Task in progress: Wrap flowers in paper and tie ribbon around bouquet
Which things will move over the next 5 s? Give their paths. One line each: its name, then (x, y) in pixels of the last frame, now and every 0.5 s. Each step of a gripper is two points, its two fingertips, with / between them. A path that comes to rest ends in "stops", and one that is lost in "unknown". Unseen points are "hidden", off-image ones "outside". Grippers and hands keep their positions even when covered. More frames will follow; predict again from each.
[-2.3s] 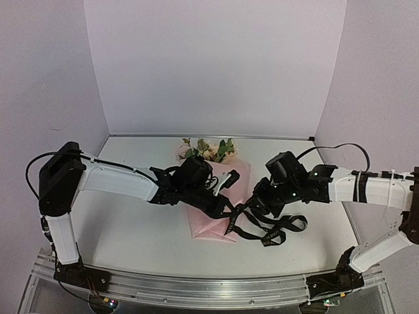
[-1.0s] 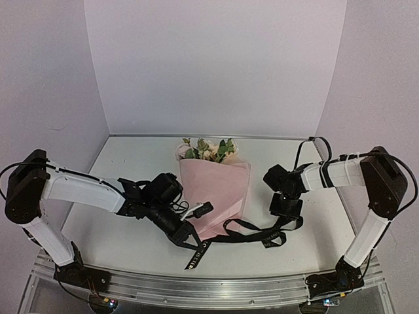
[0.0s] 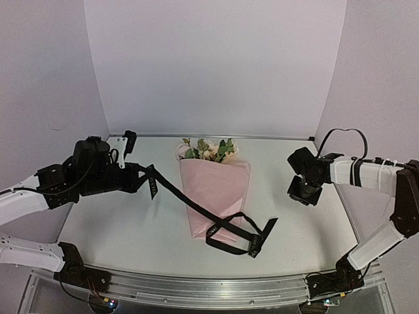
black printed ribbon: (221, 224) (212, 232) (208, 233) (207, 233) (206, 234) (205, 234) (203, 236) (198, 236) (200, 219) (205, 231) (211, 243)
left gripper: (150, 175)/(149, 171) (143, 169)/(142, 164) (136, 168)/(135, 163) (134, 172)/(132, 167) (133, 177)/(132, 173) (131, 177)/(130, 172) (128, 177)/(126, 173) (110, 181)/(110, 179) (62, 181)/(64, 180) (86, 188)/(95, 181) (114, 196)/(129, 184)
right gripper: (290, 197)/(306, 205) (262, 220)/(278, 224) (251, 241)/(265, 245) (249, 250)/(261, 257) (241, 248)/(257, 262) (237, 251)/(253, 268) (247, 245)/(257, 256) (297, 221)/(300, 223) (336, 204)/(339, 207) (313, 210)/(322, 215) (287, 216)/(303, 224)

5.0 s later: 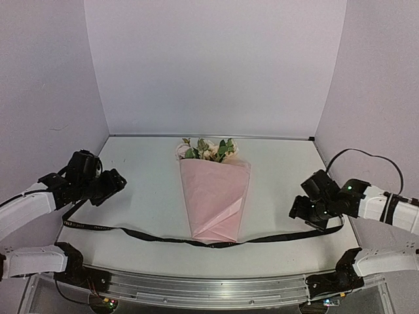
bouquet in pink paper: (213, 188) (213, 188) (213, 188) (213, 188) (213, 187) (212, 186) (211, 187) (211, 192) (210, 201) (214, 210) (218, 211)
left gripper: (111, 195)/(126, 183) (142, 217)/(157, 207) (142, 228)/(158, 217) (162, 203)/(179, 193) (179, 183)/(197, 175) (185, 182)/(202, 174) (187, 182)/(204, 176) (187, 185)/(204, 181) (187, 193)/(204, 189) (186, 195)/(203, 189) (149, 196)/(166, 185)
right gripper: (290, 216)/(306, 223) (251, 223)/(270, 230) (244, 219)/(263, 226) (228, 202)/(249, 211) (224, 186)/(243, 197) (222, 186)/(237, 191) (224, 188)/(236, 190) (223, 192)/(235, 193) (223, 200)/(235, 201) (227, 203)/(245, 208) (258, 208)/(278, 215)

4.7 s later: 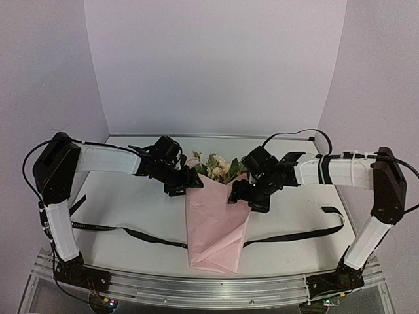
black printed ribbon: (211, 245) (211, 245) (211, 245) (211, 245) (210, 241) (208, 230) (206, 211) (210, 206) (222, 202) (231, 204) (234, 207)
left gripper: (185, 194)/(203, 186) (130, 198)/(148, 184) (125, 211)/(135, 202) (119, 224)/(123, 220) (117, 219)/(120, 216) (120, 205)/(123, 202) (127, 184)/(129, 181) (140, 184)/(141, 181) (192, 177)/(192, 174) (230, 200)/(231, 197) (253, 213)/(255, 210)
right gripper: (229, 202)/(249, 209) (272, 211)/(292, 218) (288, 218)/(304, 227) (304, 226)/(315, 236) (308, 224)/(314, 230) (307, 217)/(310, 220) (302, 205)/(305, 208) (288, 197)/(290, 199) (250, 179)/(254, 183) (252, 185)/(264, 192) (271, 195)/(287, 201)

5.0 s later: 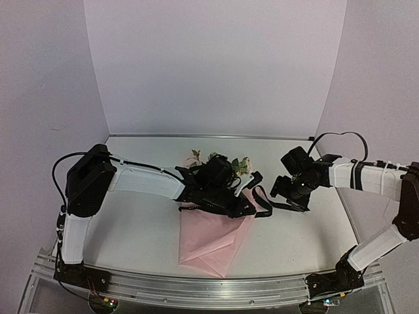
black printed ribbon: (234, 207) (232, 207) (232, 207) (232, 207) (231, 207) (230, 206) (230, 206) (231, 206) (231, 206) (236, 210) (242, 216)
left gripper: (254, 213)/(255, 210) (228, 206)/(238, 200) (158, 190)/(171, 184) (150, 198)/(165, 190) (155, 201)/(168, 191) (166, 203)/(180, 191) (173, 197)/(186, 186) (178, 185)/(186, 177) (182, 173)/(186, 169) (204, 180)/(208, 177) (236, 198)/(243, 195)
right gripper: (271, 195)/(287, 201) (272, 191)/(289, 197) (280, 194)/(294, 200) (292, 205)/(303, 210) (298, 203)/(302, 206) (302, 194)/(305, 196) (305, 186)/(307, 189) (306, 181)/(308, 184) (307, 177)/(310, 179) (303, 167)/(305, 170) (294, 155)/(297, 158)

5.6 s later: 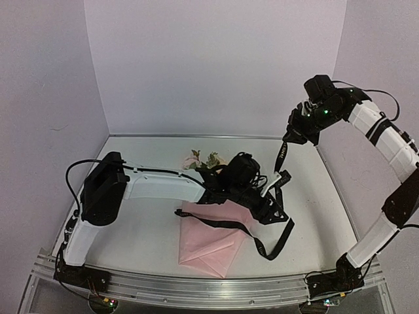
black printed ribbon: (250, 223) (249, 222) (243, 228) (239, 231) (239, 232) (239, 233) (239, 233) (239, 230) (239, 227) stops
left gripper: (278, 221)/(288, 218) (206, 181)/(216, 174) (196, 202)/(201, 198) (191, 216)/(194, 214) (195, 219)/(197, 216) (197, 220)/(200, 218) (191, 212)/(194, 209) (190, 212)/(193, 208) (190, 216)/(193, 213) (191, 219)/(195, 216) (194, 227)/(196, 223)
right gripper: (283, 139)/(286, 142) (259, 149)/(261, 152) (227, 186)/(229, 190) (207, 210)/(209, 214) (206, 216)/(208, 220) (205, 221)/(207, 225) (202, 228)/(206, 229) (201, 219)/(206, 220) (206, 209)/(210, 211) (210, 206)/(214, 209) (213, 211)/(217, 214)

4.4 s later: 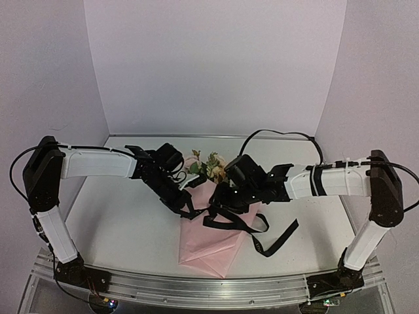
left gripper: (191, 218)/(194, 215) (194, 226)/(196, 223) (193, 230)/(196, 227) (192, 231)/(196, 228) (192, 228)/(195, 225) (193, 225)/(196, 222) (193, 222)/(197, 218) (194, 222)/(197, 219) (193, 228)/(196, 224) (195, 221)/(201, 218) (204, 195)/(213, 192)
right gripper: (209, 205)/(213, 209) (213, 210)/(217, 214) (214, 213)/(218, 216) (219, 214)/(223, 217) (224, 212)/(229, 218) (220, 214)/(226, 220) (208, 217)/(213, 221) (203, 213)/(207, 218) (209, 209)/(214, 215) (225, 208)/(230, 216) (248, 209)/(253, 216)

